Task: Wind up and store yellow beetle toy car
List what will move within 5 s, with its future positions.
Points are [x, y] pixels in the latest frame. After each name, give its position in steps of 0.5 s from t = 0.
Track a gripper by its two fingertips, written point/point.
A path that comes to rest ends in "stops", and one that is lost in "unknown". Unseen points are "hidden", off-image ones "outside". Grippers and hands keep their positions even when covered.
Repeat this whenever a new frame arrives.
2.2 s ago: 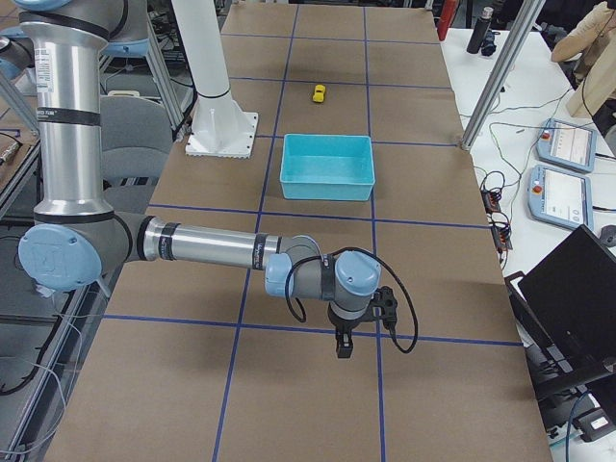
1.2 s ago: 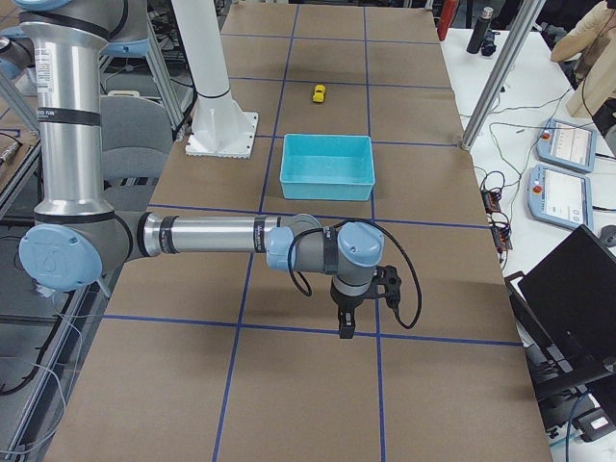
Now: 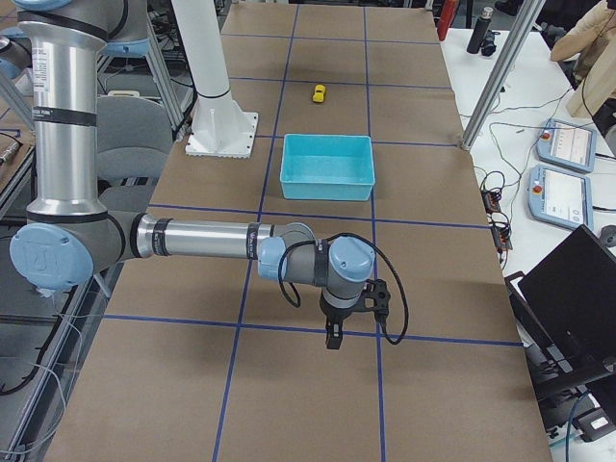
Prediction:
robot's left gripper: outside/[350, 4] outside/[351, 4] outside/[355, 1] outside [367, 14]/[357, 21] [354, 40]/[337, 43] [347, 53]/[328, 55] [338, 68]/[318, 69] [328, 80]/[309, 80] [326, 86]/[307, 86] [328, 93]/[309, 93]

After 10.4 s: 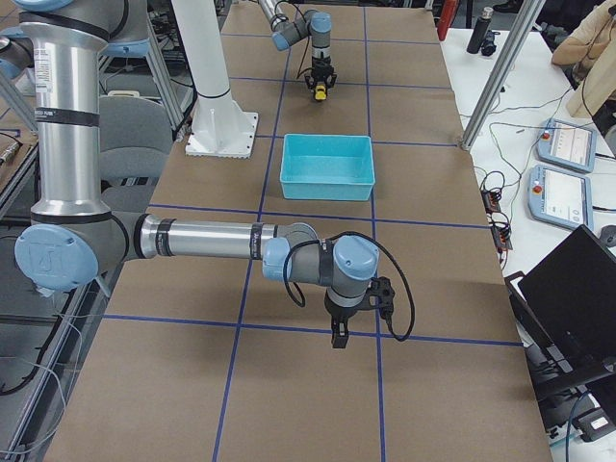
yellow beetle toy car: [320, 91] [320, 91] [319, 89] [319, 86] [317, 82] [316, 78] [315, 78] [314, 80] [314, 83] [313, 106] [313, 128]
robot's left gripper: [325, 97]/[315, 98] [325, 97]/[315, 98] [324, 96]/[314, 96] [323, 91]/[313, 92] [321, 88]/[312, 89] [320, 84]/[310, 84] [319, 80]/[309, 80] [318, 77]/[308, 77] [322, 73]/[307, 73] [325, 69]/[308, 69] [334, 59]/[317, 61]

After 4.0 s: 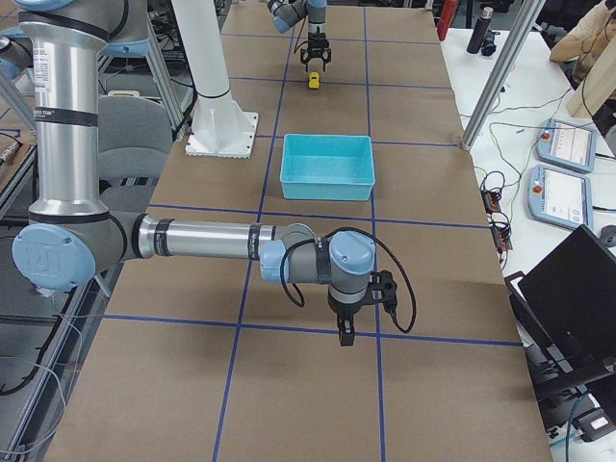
yellow beetle toy car: [314, 81] [313, 104] [313, 127] [313, 143] stops
robot's left gripper: [321, 73]/[308, 74] [325, 69]/[308, 70] [333, 61]/[316, 62] [344, 41]/[329, 45] [350, 16]/[341, 24] outside/[348, 8] outside stops
robot's right gripper: [340, 305]/[344, 340] [341, 305]/[344, 339] [340, 304]/[344, 338] [340, 301]/[344, 334] [342, 292]/[347, 325] [339, 257]/[350, 286] [333, 219]/[348, 243] [349, 174]/[368, 191] [343, 148]/[364, 163] [328, 131]/[350, 142] [311, 110]/[334, 118]

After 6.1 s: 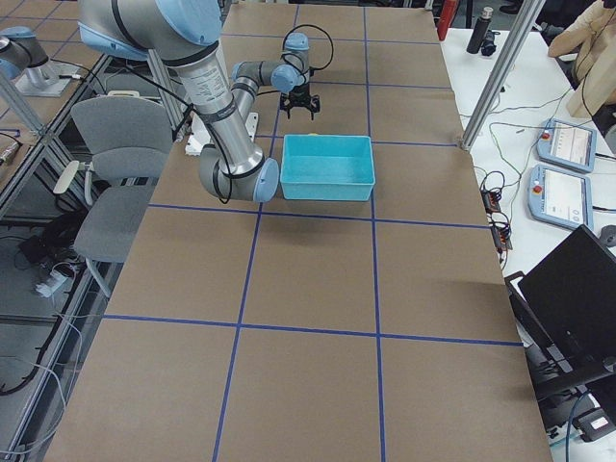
yellow beetle toy car: [313, 143] [313, 143] [313, 143] [313, 143] [313, 143] [314, 142] [313, 133] [314, 122] [319, 125] [321, 144] [324, 162]
robot's right gripper: [291, 118]/[312, 120] [295, 122]/[317, 121] [303, 130]/[324, 128] [308, 135]/[329, 133] [308, 140]/[329, 139] [309, 142]/[326, 141] [309, 139]/[320, 139] [305, 118]/[316, 118] [315, 128]/[327, 128] [318, 155]/[329, 155] [319, 169]/[331, 168]

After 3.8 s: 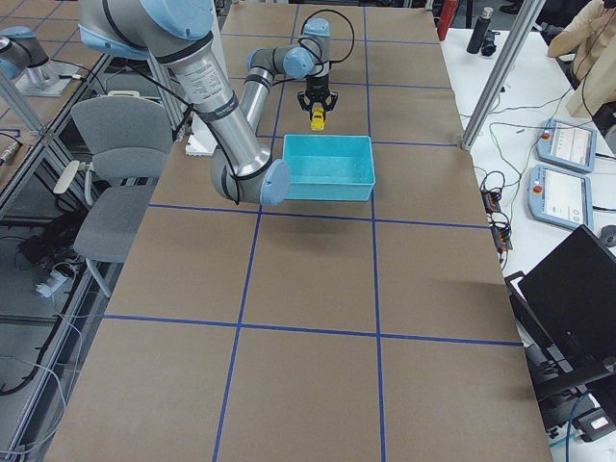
yellow beetle toy car: [318, 118] [320, 137] [323, 156] [325, 174] stops
robot's right gripper: [312, 120]/[324, 120] [318, 145]/[330, 145] [319, 166]/[331, 166] [318, 169]/[331, 169] [318, 161]/[341, 163] [339, 167]/[365, 175] [347, 229]/[366, 253] [319, 291]/[325, 326] [312, 339]/[311, 377] [327, 341]/[322, 378] [338, 320]/[330, 355]

